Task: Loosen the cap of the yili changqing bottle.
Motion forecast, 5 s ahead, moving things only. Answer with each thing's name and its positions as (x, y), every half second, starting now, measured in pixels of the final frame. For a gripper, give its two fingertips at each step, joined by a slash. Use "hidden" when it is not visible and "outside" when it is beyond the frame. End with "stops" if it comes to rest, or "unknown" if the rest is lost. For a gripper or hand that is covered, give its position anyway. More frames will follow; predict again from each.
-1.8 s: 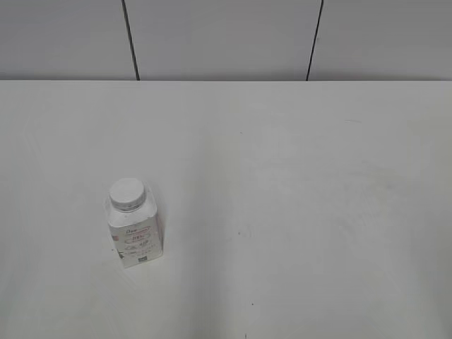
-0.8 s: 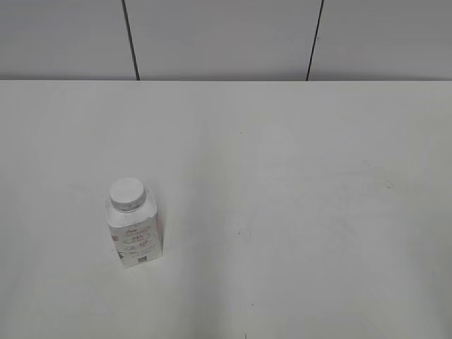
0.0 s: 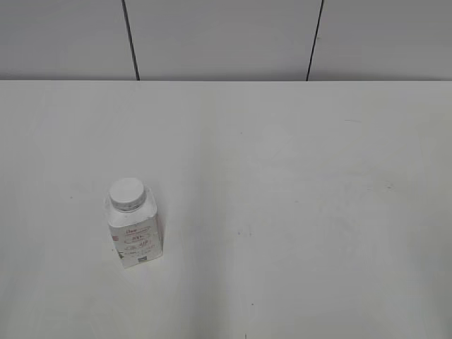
robot's left gripper: outside outside outside outside outside outside outside outside (55, 184)/(78, 202) (79, 210)/(100, 234) (100, 215)/(118, 243)

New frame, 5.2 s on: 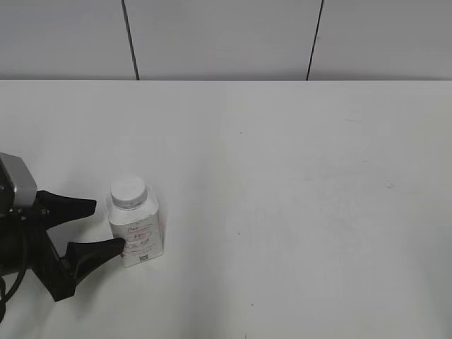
white rectangular drink bottle: (135, 225) (137, 225) (138, 225) (143, 236) (146, 241) stops
white round bottle cap: (129, 191) (131, 192) (131, 192) (138, 204) (142, 210) stops
robot's left gripper: (103, 211)/(121, 239) (126, 219)/(140, 251) (126, 215)/(143, 244) (135, 227)/(145, 250) (139, 235)/(148, 261) stops
robot's right gripper: outside outside outside outside outside outside outside outside (375, 172)/(413, 161) (272, 157)/(310, 144) (167, 176)/(208, 158)

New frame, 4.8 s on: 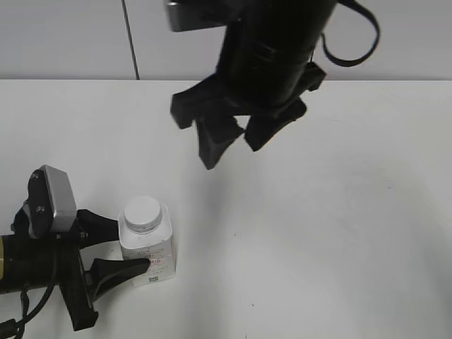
robot's right gripper: (214, 162)/(252, 146) (132, 199)/(175, 177) (115, 201)/(158, 181) (122, 219)/(162, 197) (127, 221)/(165, 200) (129, 221)/(160, 203) (138, 226)/(149, 198) (145, 226)/(140, 198) (141, 233)/(141, 191) (112, 201)/(151, 166) (115, 214)/(165, 192)

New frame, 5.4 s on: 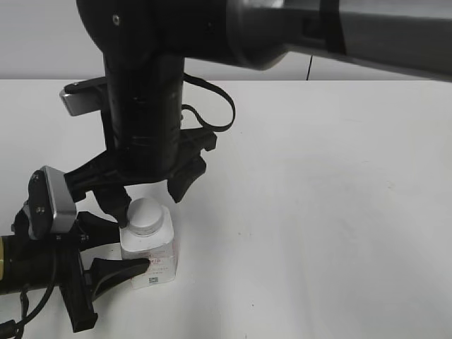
white round bottle cap: (145, 214) (148, 215) (147, 215) (146, 215) (146, 214) (146, 214) (146, 214) (146, 214) (147, 213) (147, 211) (145, 197)
robot's right gripper: (122, 221)/(170, 198) (132, 222)/(164, 207) (140, 230)/(153, 202) (145, 232)/(141, 204) (136, 239)/(136, 196) (94, 186)/(134, 153) (113, 204)/(161, 181) (125, 223)/(172, 199) (132, 223)/(162, 206) (147, 229)/(147, 201) (143, 221)/(137, 193)

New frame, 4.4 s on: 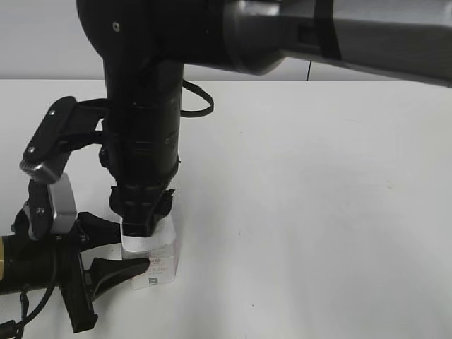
white round bottle cap: (147, 213) (145, 199) (158, 173) (218, 126) (306, 125) (340, 184) (334, 209) stops
robot's left gripper: (141, 238)/(148, 261) (141, 237)/(148, 260) (141, 237)/(148, 261) (141, 237)/(148, 261) (141, 238)/(148, 261) (141, 237)/(148, 261) (141, 237)/(148, 260) (142, 240)/(149, 265) (125, 241)/(137, 278) (85, 215)/(104, 242) outside/(22, 133)
robot's right gripper: (145, 229)/(149, 201) (144, 222)/(138, 195) (134, 195)/(142, 166) (212, 123)/(232, 109) (302, 117)/(323, 111) (324, 198)/(346, 194) (320, 209)/(342, 205) (315, 211)/(348, 206) (317, 210)/(350, 205) (313, 179)/(346, 173) (307, 142)/(340, 136)

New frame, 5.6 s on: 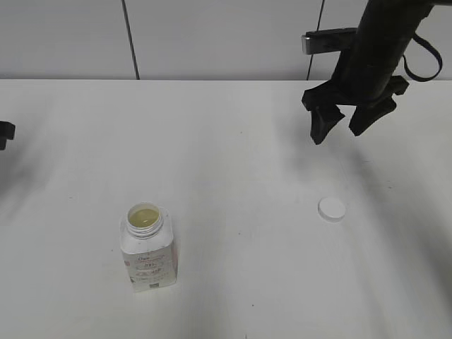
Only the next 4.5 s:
robot's left gripper: outside/(1, 133) outside outside outside outside outside outside outside outside outside
robot's right gripper: (318, 140)/(352, 133) (352, 105)/(388, 97) (406, 96)/(444, 92) (451, 94)/outside outside outside outside outside outside outside

